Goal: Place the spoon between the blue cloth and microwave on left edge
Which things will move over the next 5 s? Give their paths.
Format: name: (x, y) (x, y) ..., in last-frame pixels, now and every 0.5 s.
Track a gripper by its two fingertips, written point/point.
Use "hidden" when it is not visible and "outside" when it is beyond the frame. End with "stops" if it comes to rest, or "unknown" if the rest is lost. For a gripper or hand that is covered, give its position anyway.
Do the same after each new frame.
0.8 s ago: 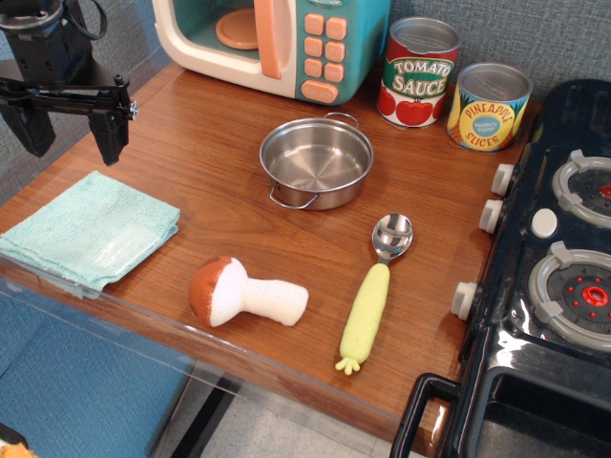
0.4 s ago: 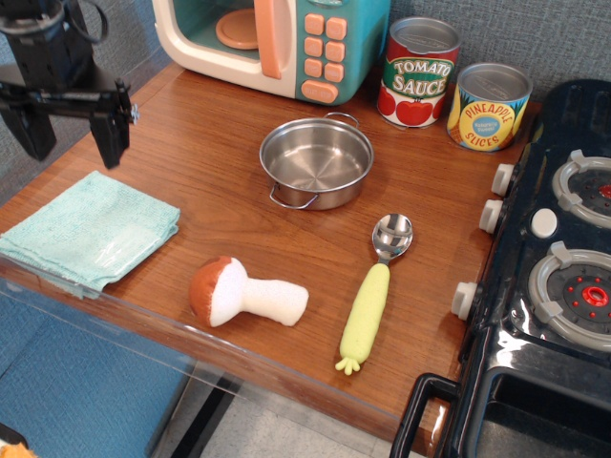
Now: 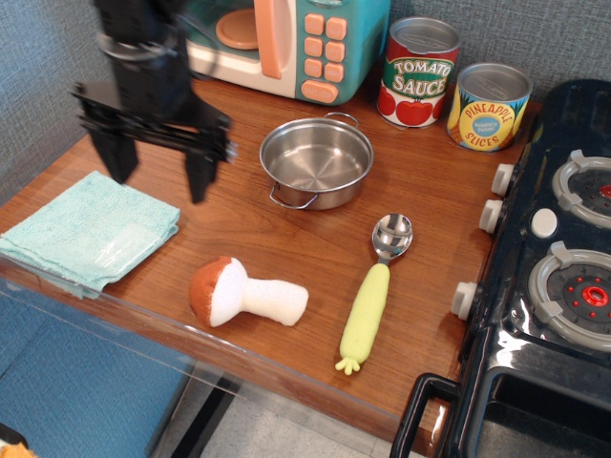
spoon with yellow-green handle: (372, 295) (372, 295) (372, 295) (372, 295) (372, 276) (341, 177) (248, 119) (153, 100) (118, 107) (117, 120) (126, 129)
black robot gripper: (120, 183)/(198, 202) (227, 275)/(310, 304) (301, 375)/(383, 407) (321, 364)/(401, 394) (326, 341)/(382, 360) (287, 236)/(330, 248) (196, 160)/(229, 172) (101, 125)/(128, 138) (64, 130)/(88, 143) (61, 145)/(84, 158) (61, 148)/(89, 162)

